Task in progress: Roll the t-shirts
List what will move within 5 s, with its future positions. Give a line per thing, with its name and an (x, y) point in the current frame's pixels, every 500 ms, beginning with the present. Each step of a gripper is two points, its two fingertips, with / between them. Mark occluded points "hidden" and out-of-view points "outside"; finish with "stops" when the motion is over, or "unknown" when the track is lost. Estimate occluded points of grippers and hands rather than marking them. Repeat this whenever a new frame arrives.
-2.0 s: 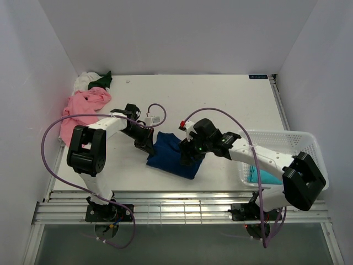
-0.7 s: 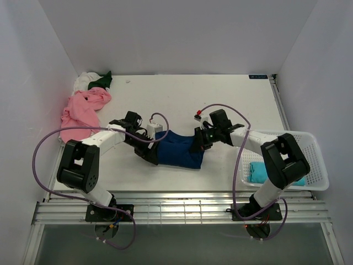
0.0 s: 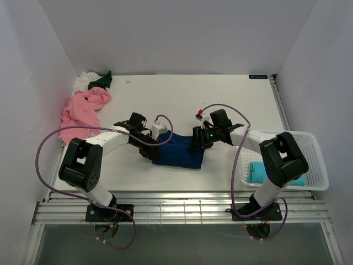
navy blue t-shirt: (178, 151) (178, 151) (177, 153) (176, 162) (176, 160) (177, 162) (177, 164) (179, 164) (180, 165) (179, 166) (179, 168)
robot's left gripper: (159, 161)/(159, 161) (159, 162)/(159, 162) (158, 163)/(158, 163) (156, 162)/(156, 162) (160, 153)/(160, 153) (159, 157)/(159, 157) (155, 163)/(158, 163) (150, 151)/(153, 153) (155, 143)/(160, 145) (157, 162)/(160, 163) (158, 162)/(161, 163)
robot's right gripper: (188, 150)/(193, 149) (196, 166)/(204, 163) (196, 166)/(196, 166) (197, 174)/(197, 174) (198, 165)/(200, 165) (199, 152)/(204, 151) (193, 154)/(193, 154) (197, 161)/(200, 160) (185, 145)/(193, 142) (176, 159)/(182, 156) (176, 164)/(177, 163)

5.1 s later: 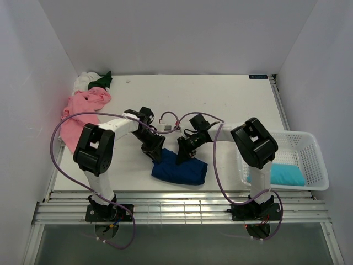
navy blue t-shirt: (179, 168) (181, 161) (189, 153) (198, 135) (224, 126) (253, 147) (258, 150) (263, 154) (265, 153) (266, 152) (266, 150)
robot's left gripper: (157, 161)/(160, 162) (154, 149)/(158, 151) (153, 144)/(156, 146) (152, 144)/(156, 146) (152, 143)/(156, 145) stops
robot's right gripper: (176, 163)/(176, 163) (177, 152)/(177, 151) (186, 148)/(187, 147) (194, 132)/(195, 131) (223, 121)/(224, 120) (251, 141)/(252, 140) (259, 145)/(259, 143) (263, 147)/(264, 145) (261, 149)/(262, 147) (264, 145)/(265, 140) (261, 128)/(268, 118)

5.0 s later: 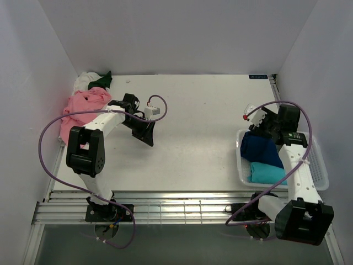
robot's right gripper: (261, 128)/(268, 118) (252, 130)/(259, 129) (248, 134)/(251, 134) (244, 143)/(246, 143) (242, 135)/(250, 135) (277, 132)/(290, 140) (274, 156)/(285, 165) (283, 152)/(295, 160) (285, 153)/(287, 155) (291, 150)/(291, 150) (296, 149)/(297, 150)

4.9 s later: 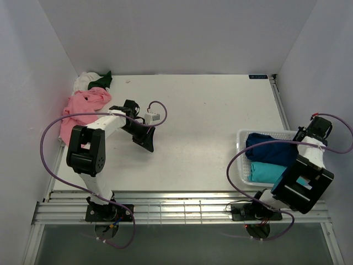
robot's left gripper: (150, 149)/(153, 151) (149, 148)/(153, 150) (150, 146)/(153, 148) (150, 146)/(154, 147) (150, 146)/(153, 148) (150, 146)/(153, 148) (149, 146)/(153, 148) (148, 144)/(152, 146) (145, 141)/(149, 143) stops
robot's right gripper: (294, 148)/(296, 149) (294, 143)/(309, 150) (286, 132)/(295, 136) (260, 146)/(260, 146) (255, 136)/(255, 136) (254, 133)/(254, 133) (253, 131)/(254, 131) (210, 127)/(222, 122) (191, 136)/(206, 129) (182, 141)/(197, 137) (180, 141)/(196, 137)

